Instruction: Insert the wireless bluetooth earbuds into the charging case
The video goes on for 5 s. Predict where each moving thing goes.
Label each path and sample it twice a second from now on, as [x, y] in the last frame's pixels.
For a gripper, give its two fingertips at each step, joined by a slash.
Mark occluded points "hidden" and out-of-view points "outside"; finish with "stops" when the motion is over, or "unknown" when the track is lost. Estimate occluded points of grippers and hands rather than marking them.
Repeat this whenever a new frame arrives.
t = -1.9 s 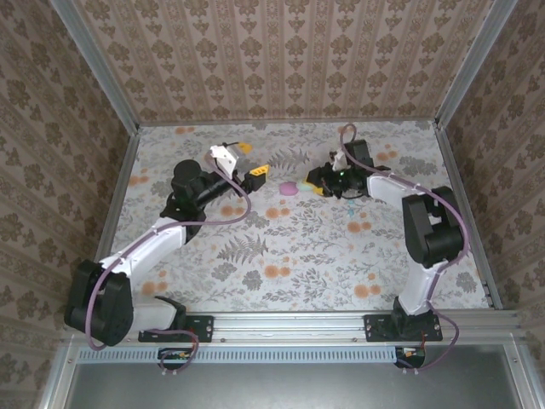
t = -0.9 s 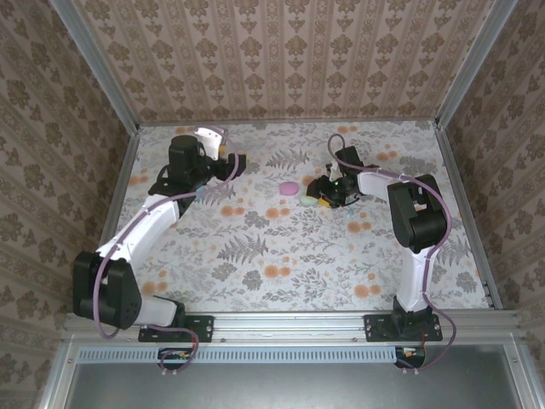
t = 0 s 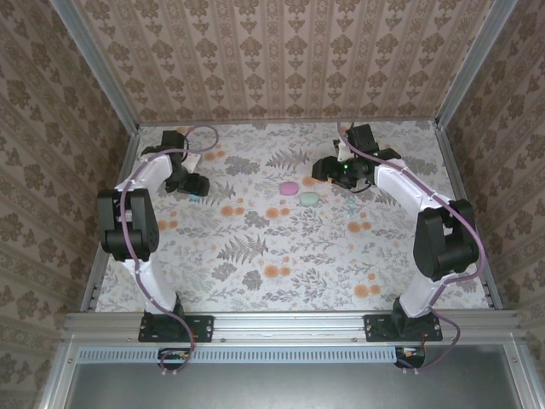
blue charging case: [196, 192] hidden hidden hidden [261, 173] [262, 173] [263, 172] [264, 174] [265, 176] [266, 178] [274, 158]
robot's left gripper: [183, 189]/[203, 192] [187, 194]/[203, 199] [190, 193]/[202, 198] [203, 189]/[211, 193] [254, 174]/[257, 183] [264, 176]/[265, 186] [263, 174]/[265, 184] [261, 174]/[263, 184] [261, 175]/[263, 186] [262, 173]/[265, 190] [244, 155]/[253, 176]
robot's right gripper: [313, 175]/[328, 180] [314, 175]/[329, 180] [315, 173]/[329, 178] [313, 173]/[327, 179] [301, 158]/[310, 166] [284, 150]/[292, 159] [267, 166]/[276, 175] [265, 172]/[272, 177] [263, 173]/[269, 178] [264, 174]/[268, 178] [278, 153]/[280, 158]

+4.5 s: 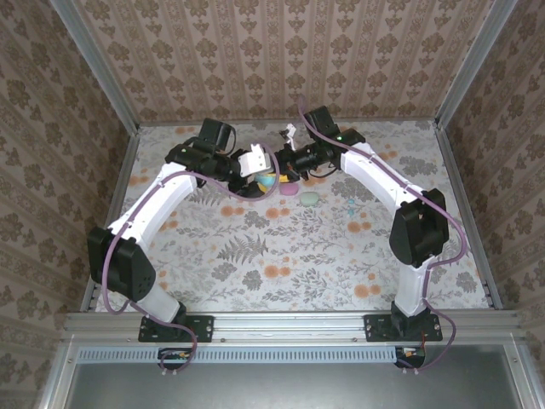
blue charging case: [267, 178] [274, 157] [274, 138] [273, 134] [270, 135] [270, 135] [271, 137] [273, 139] [281, 150] [286, 154] [286, 155]
robot's left gripper: [262, 171]/[265, 190] [245, 155]/[254, 175] [259, 141]/[267, 162] [266, 132]/[272, 151] [269, 130]/[274, 147] [271, 133]/[275, 146] [272, 135]/[275, 146] [273, 138]/[276, 148] [282, 152]/[284, 161] [284, 154]/[286, 163] [287, 157]/[289, 166]
robot's right gripper: [264, 174]/[268, 177] [278, 151]/[280, 156] [276, 129]/[276, 135] [275, 129]/[275, 135] [273, 130]/[273, 136] [272, 129]/[272, 135] [272, 130]/[272, 136] [275, 132]/[275, 143] [295, 138]/[302, 143] [289, 166]/[300, 159] [290, 166]/[301, 160]

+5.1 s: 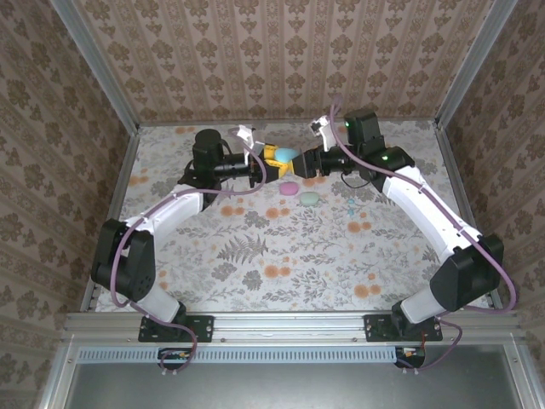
robot's right gripper: [290, 164]/[301, 159] [295, 152]/[306, 152] [304, 144]/[314, 145] [357, 164]/[365, 169] [347, 185]/[356, 188] [339, 190]/[350, 191] [341, 195]/[351, 196] [343, 200]/[353, 200] [343, 201]/[354, 201] [340, 196]/[351, 196] [339, 199]/[350, 199]

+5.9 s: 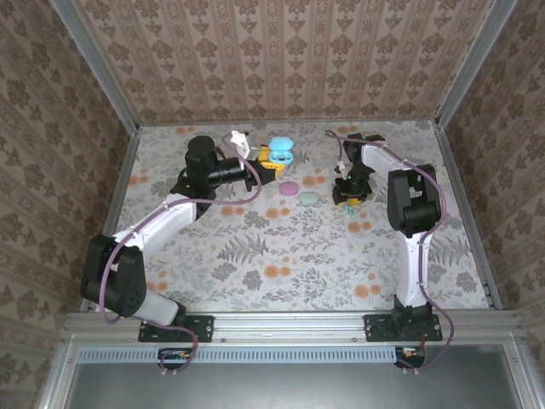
blue charging case: [281, 151] [281, 151] [281, 151] [281, 151] [281, 151] [281, 151] [281, 151] [280, 150] [267, 145] stops
blue earbud: [347, 207] [349, 208] [349, 208] [349, 208] [349, 208] [349, 208] [349, 208] [338, 194] [314, 169] [301, 157] [295, 149]
robot's left gripper: [280, 156]/[283, 165] [280, 156]/[283, 165] [280, 156]/[283, 165] [280, 156]/[283, 165] [280, 156]/[283, 165] [280, 156]/[283, 165] [280, 156]/[283, 165] [280, 156]/[283, 165] [264, 149]/[268, 158] stops
robot's right gripper: [339, 205]/[350, 205] [344, 206]/[351, 205] [344, 206]/[351, 205] [345, 207]/[352, 206] [345, 206]/[350, 205] [345, 206]/[351, 205] [345, 207]/[351, 205] [337, 200]/[342, 200] [309, 160]/[310, 163] [298, 152]/[298, 156] [294, 141]/[296, 145]

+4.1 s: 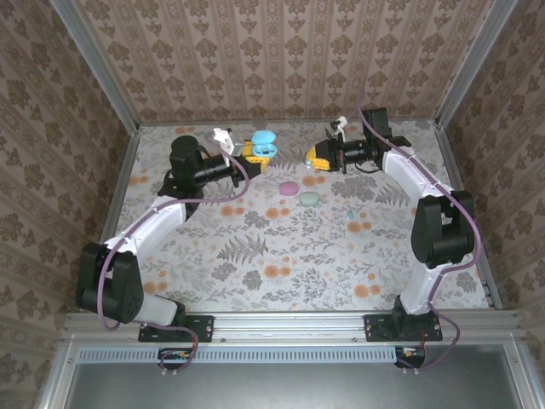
blue charging case: [264, 144] [264, 146] [266, 149] [272, 148] [274, 149] stops
blue earbud: [308, 164] [299, 156] [294, 147] [286, 151] [279, 152] [272, 153] stops
robot's left gripper: [264, 150]/[268, 158] [263, 151]/[267, 160] [265, 155]/[269, 163] [271, 153]/[275, 161] [274, 154]/[278, 163] stops
robot's right gripper: [306, 158]/[307, 162] [297, 149]/[298, 153] [293, 140]/[295, 144] [285, 143]/[287, 146] [280, 148]/[283, 150] [273, 151]/[276, 152] [269, 151]/[273, 152] stops

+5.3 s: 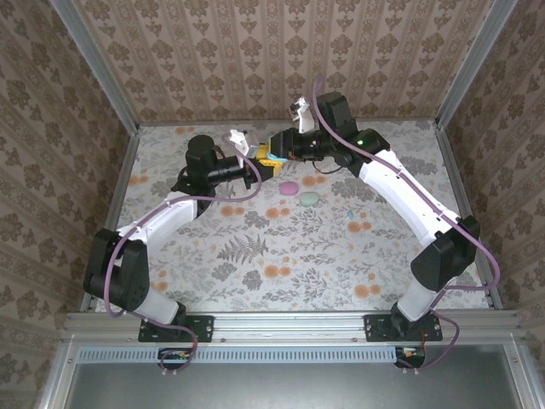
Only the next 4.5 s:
blue earbud: [350, 213] [350, 213] [350, 213] [350, 213] [350, 213] [348, 213] [344, 214] [341, 216] [339, 219] [337, 221]
robot's right gripper: [268, 148]/[274, 149] [269, 148]/[277, 149] [273, 148]/[281, 149] [317, 147]/[326, 148] [347, 207]/[357, 210] [345, 212]/[355, 215] [339, 212]/[348, 215] [333, 213]/[341, 216] [330, 209]/[339, 210] [331, 217]/[340, 215]

